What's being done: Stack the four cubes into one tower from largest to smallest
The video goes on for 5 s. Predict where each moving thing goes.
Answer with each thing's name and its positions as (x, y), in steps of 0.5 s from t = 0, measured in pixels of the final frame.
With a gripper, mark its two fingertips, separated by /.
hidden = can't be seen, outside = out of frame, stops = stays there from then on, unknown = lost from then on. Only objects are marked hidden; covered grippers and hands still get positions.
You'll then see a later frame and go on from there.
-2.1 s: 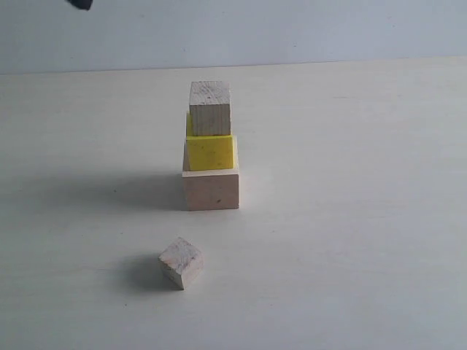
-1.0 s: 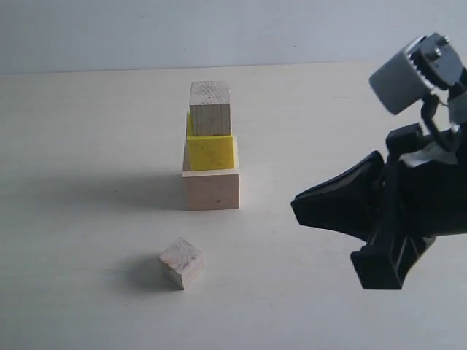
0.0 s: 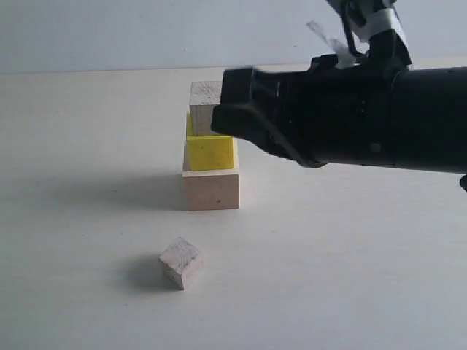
robot's right gripper: (210, 127)/(210, 127) (272, 106)/(272, 106) outside outside (220, 135)/(220, 134) (223, 162)/(224, 162) (429, 30)/(430, 30) (312, 146)/(312, 145) (254, 178)/(254, 178) (209, 255)/(209, 254) (206, 262)/(209, 255)

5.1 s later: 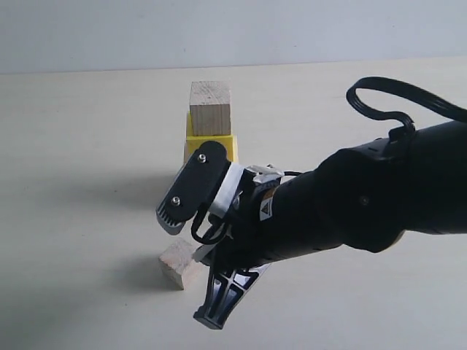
smallest wooden cube: (181, 263) (181, 263) hidden hidden hidden hidden hidden (370, 159) (345, 160) (338, 168) (342, 166)
robot's right gripper: (200, 262)/(208, 246) (183, 281)/(214, 232) (161, 274)/(195, 230) (162, 283)/(195, 240) (166, 283)/(197, 244) (168, 287)/(191, 258) (275, 242)/(302, 216) (353, 145)/(389, 139) (323, 145)/(353, 136) (323, 161)/(352, 156) (332, 154)/(360, 154)

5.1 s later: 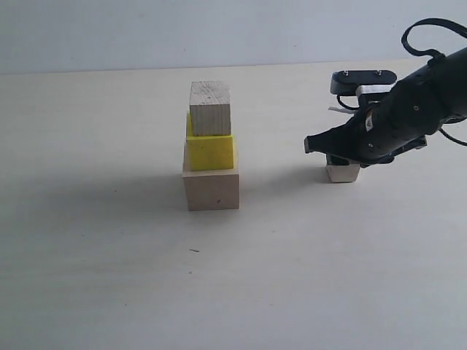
smallest wooden cube: (342, 166) (337, 159) stops
robot's right gripper: (328, 160)/(356, 160) (320, 154)/(346, 152) (314, 170)/(364, 165) (330, 133)/(389, 132) (323, 78)/(388, 79) (314, 129)/(372, 124) (308, 140)/(362, 134) (304, 149)/(355, 143) (306, 144)/(355, 135) (304, 140)/(353, 137) (303, 153)/(351, 150)

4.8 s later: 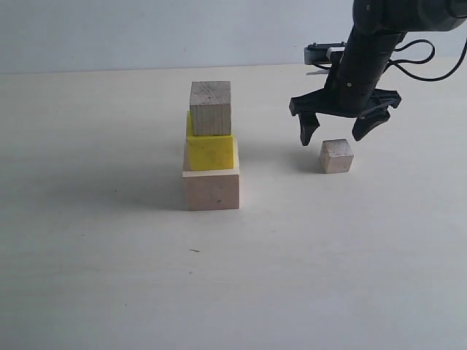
smallest wooden cube: (336, 156) (336, 156) (335, 157) (338, 122) (342, 88) (308, 32) (236, 52) (210, 43) (211, 54) (211, 64) (210, 63)
robot's right gripper: (304, 142)/(353, 138) (305, 155)/(349, 152) (315, 156)/(341, 154) (328, 121)/(353, 116) (333, 81)/(348, 72) (309, 23)/(319, 12) (218, 60)/(225, 43) (198, 42)/(205, 21) (200, 65)/(205, 45) (201, 68)/(205, 48) (187, 81)/(190, 60)

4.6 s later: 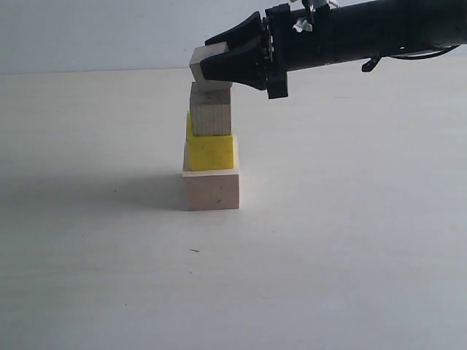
smallest wooden cube: (211, 66) (209, 62) (208, 58) (207, 53) (206, 49) (202, 49) (194, 65) (200, 70) (205, 70) stops
robot's right gripper: (201, 70)/(205, 49) (186, 78)/(190, 57) (199, 62)/(203, 40) (197, 61)/(201, 40) (194, 48)/(201, 28) (191, 51)/(197, 31) (185, 69)/(190, 48) (186, 76)/(191, 55) (193, 72)/(198, 52) (194, 76)/(198, 56) (194, 76)/(198, 56)

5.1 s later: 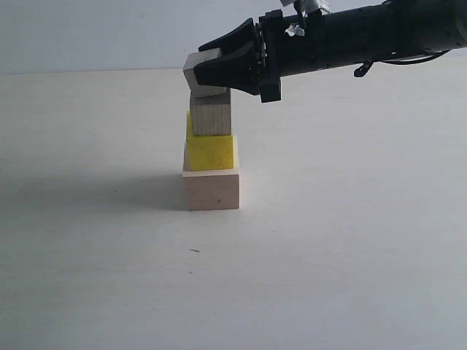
robot's right gripper: (194, 76)/(198, 56) (193, 79)/(199, 52) (207, 13)/outside outside outside outside stops

